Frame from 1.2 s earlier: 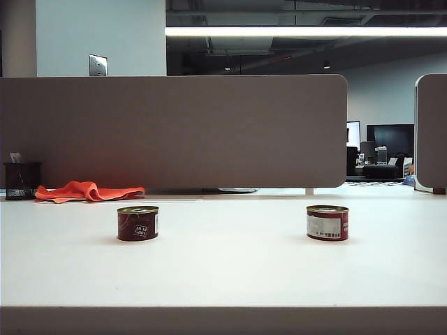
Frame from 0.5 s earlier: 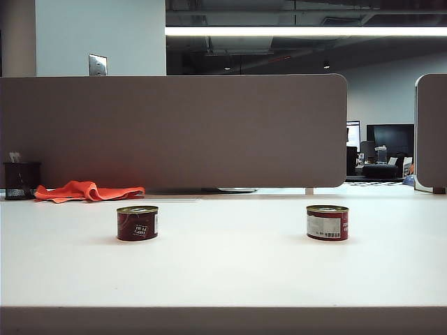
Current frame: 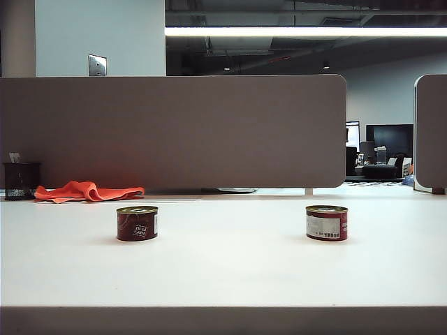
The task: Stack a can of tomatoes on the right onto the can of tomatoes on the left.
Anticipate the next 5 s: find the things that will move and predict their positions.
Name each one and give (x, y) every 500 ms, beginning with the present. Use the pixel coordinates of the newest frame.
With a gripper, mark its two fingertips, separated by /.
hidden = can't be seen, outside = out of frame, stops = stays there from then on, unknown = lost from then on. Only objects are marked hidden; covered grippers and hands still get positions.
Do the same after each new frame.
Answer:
red tomato can with white label: (328, 223) (328, 223) (328, 223) (328, 223) (328, 223) (328, 223) (328, 223) (320, 204) (261, 132) (181, 133) (153, 152)
robot's left gripper: outside (23, 16)/(25, 15) (23, 23)/(65, 4) (50, 18)/(64, 10) (56, 15)/(59, 13) (55, 17)/(57, 16) (55, 18)/(57, 17) stops
robot's right gripper: outside (405, 51)/(405, 51) (366, 97)/(400, 95) (336, 150)/(384, 149) (303, 183)/(349, 183) (304, 218)/(352, 210) (309, 232)/(349, 226) (305, 217)/(339, 213) (244, 123)/(276, 126) (155, 125)/(190, 129) (124, 161)/(159, 160)

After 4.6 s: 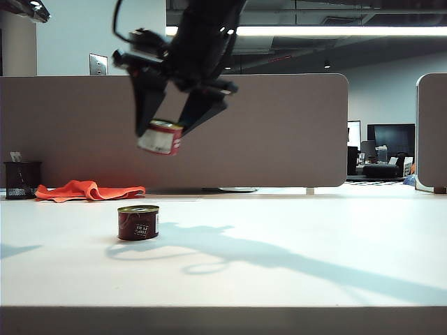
red tomato can with white label: (161, 137) (151, 157) (141, 180) (140, 185) (139, 194) stops
robot's left gripper: (53, 21)/(56, 19) (53, 21)/(56, 19) (53, 22)/(55, 20) (53, 22)/(55, 20) (51, 25)/(54, 24) (46, 28)/(48, 27) (30, 17)/(33, 16) outside outside outside outside
robot's right gripper: (140, 136)/(175, 138) (122, 159)/(158, 159) (118, 182)/(154, 180) (117, 187)/(152, 185) (114, 186)/(153, 183) (163, 101)/(169, 101) outside outside outside outside outside

